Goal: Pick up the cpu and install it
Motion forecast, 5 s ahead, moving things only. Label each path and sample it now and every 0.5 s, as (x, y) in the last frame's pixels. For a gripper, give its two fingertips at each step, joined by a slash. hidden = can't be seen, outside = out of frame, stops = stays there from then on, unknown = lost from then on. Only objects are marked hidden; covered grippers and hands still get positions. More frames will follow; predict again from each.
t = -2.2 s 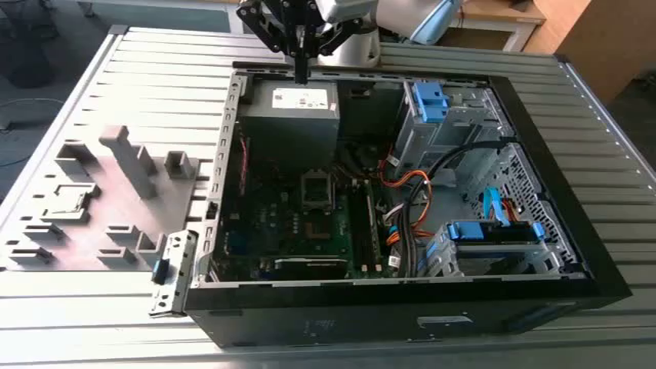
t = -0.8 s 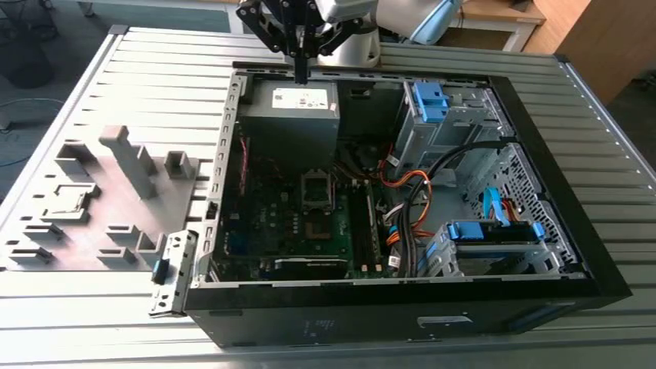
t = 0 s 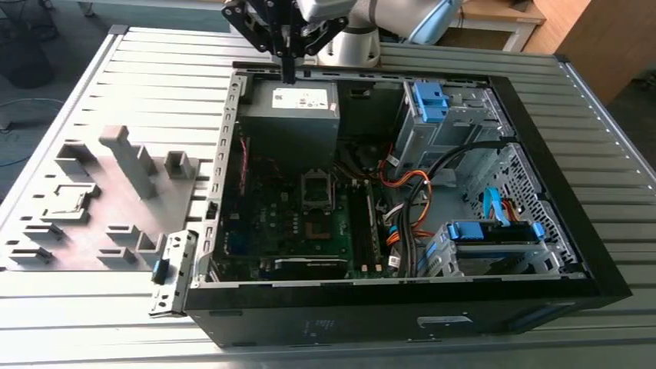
gripper: (293, 79)/(292, 79) (280, 78)/(279, 78) (266, 77)/(265, 77) (254, 76)/(253, 76) (240, 74)/(239, 74) (225, 73)/(224, 73) (209, 72)/(208, 72) (194, 71)/(194, 71) (178, 70)/(177, 70) (161, 69)/(160, 69) (144, 68)/(143, 68)

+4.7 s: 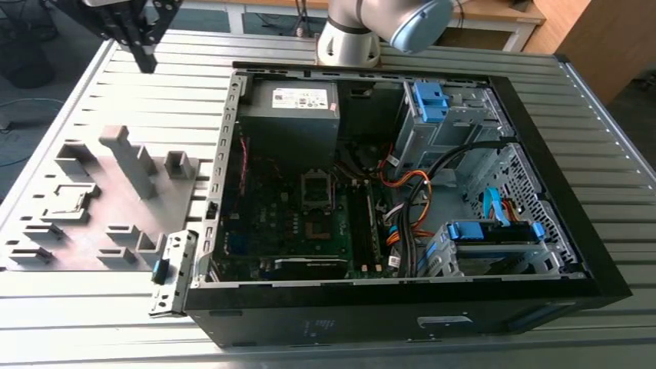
gripper: (154, 68)/(153, 68) (136, 68)/(136, 68) (119, 67)/(119, 67) (103, 69)/(103, 69) (95, 72)/(94, 72) (83, 75)/(83, 75) (69, 78)/(69, 78) (57, 82)/(57, 82) (53, 88)/(52, 88) (48, 96)/(48, 96) (47, 107)/(46, 106)

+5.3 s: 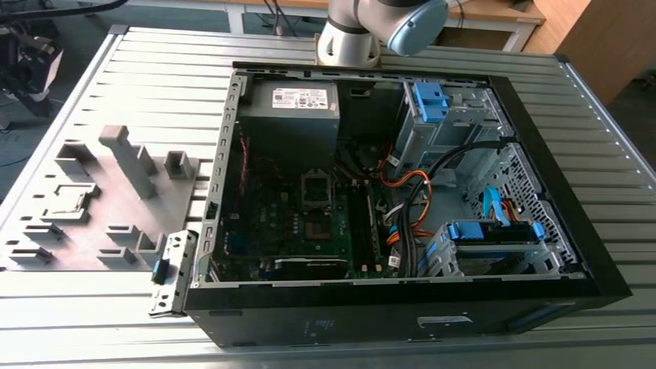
gripper: (48, 112)/(47, 112) (50, 119)/(50, 119) (51, 125)/(50, 125) (45, 129)/(45, 129) (42, 134)/(42, 134) (42, 135)/(41, 135) (41, 139)/(40, 139) (41, 139)/(41, 139) (41, 140)/(41, 140) (40, 141)/(40, 141) (40, 145)/(40, 145)

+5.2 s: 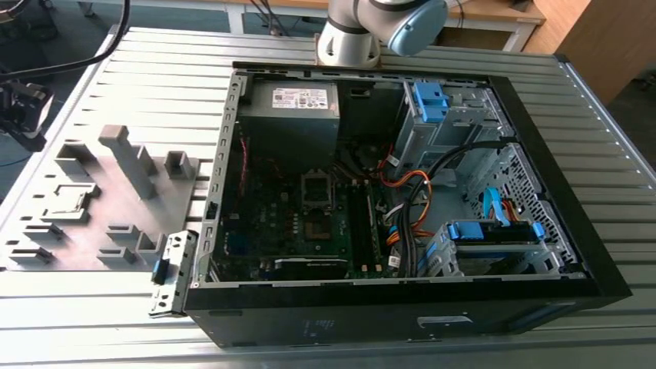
gripper: (41, 147)/(40, 147) (41, 149)/(40, 149) (40, 150)/(39, 150) (39, 150)/(39, 150) (39, 152)/(38, 152) (41, 158)/(40, 158) (43, 164)/(42, 164) (46, 169)/(46, 169) (50, 173)/(49, 173) (53, 177)/(52, 177) (55, 181)/(54, 181)

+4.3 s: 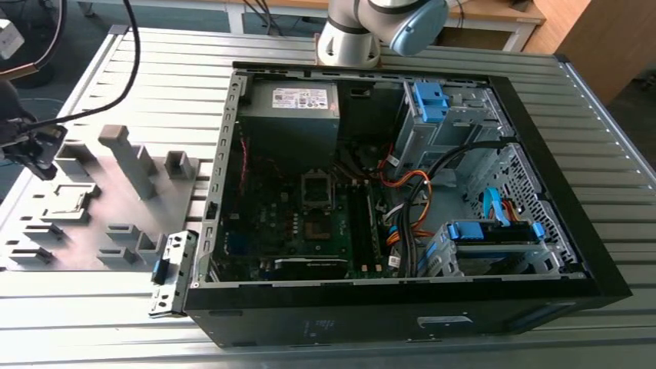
gripper: (52, 175)/(51, 175) (54, 179)/(54, 179) (56, 184)/(56, 184) (58, 190)/(58, 190) (61, 193)/(61, 193) (64, 197)/(64, 197) (64, 197)/(64, 197) (65, 197)/(64, 197) (71, 198)/(58, 197) (79, 198)/(48, 195) (82, 198)/(47, 196)

